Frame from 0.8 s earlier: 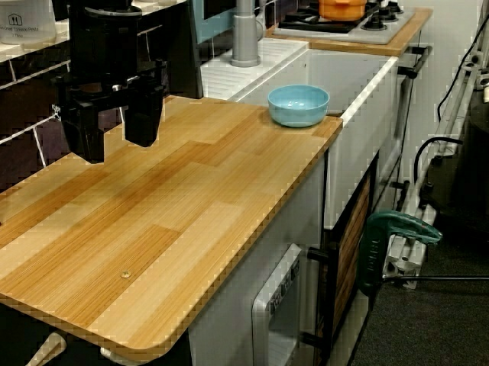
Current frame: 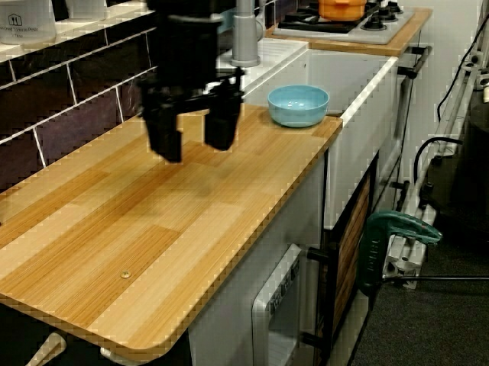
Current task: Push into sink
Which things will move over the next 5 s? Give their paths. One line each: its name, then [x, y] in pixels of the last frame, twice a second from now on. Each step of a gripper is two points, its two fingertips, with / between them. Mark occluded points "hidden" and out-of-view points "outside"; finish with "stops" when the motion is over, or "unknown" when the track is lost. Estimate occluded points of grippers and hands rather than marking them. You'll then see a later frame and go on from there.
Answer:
black robot gripper: [175, 161]/[220, 149] [192, 147]/[242, 139] [217, 143]/[270, 141] [240, 141]/[291, 139] [256, 137]/[305, 136] [262, 132]/[309, 129] [267, 126]/[313, 123] [272, 120]/[316, 117] [270, 115]/[313, 111] [268, 110]/[310, 105] [257, 105]/[299, 100]

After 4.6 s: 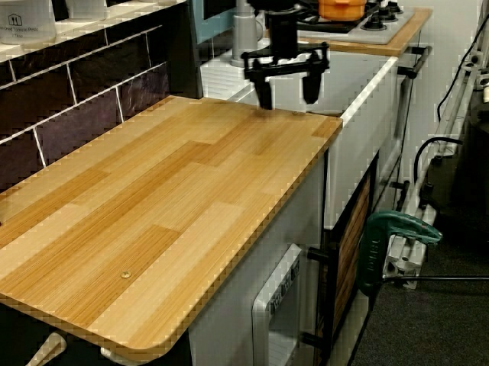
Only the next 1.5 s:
black robot gripper: [267, 109]/[309, 104] [255, 104]/[297, 99] [243, 99]/[284, 95] [230, 93]/[271, 90]

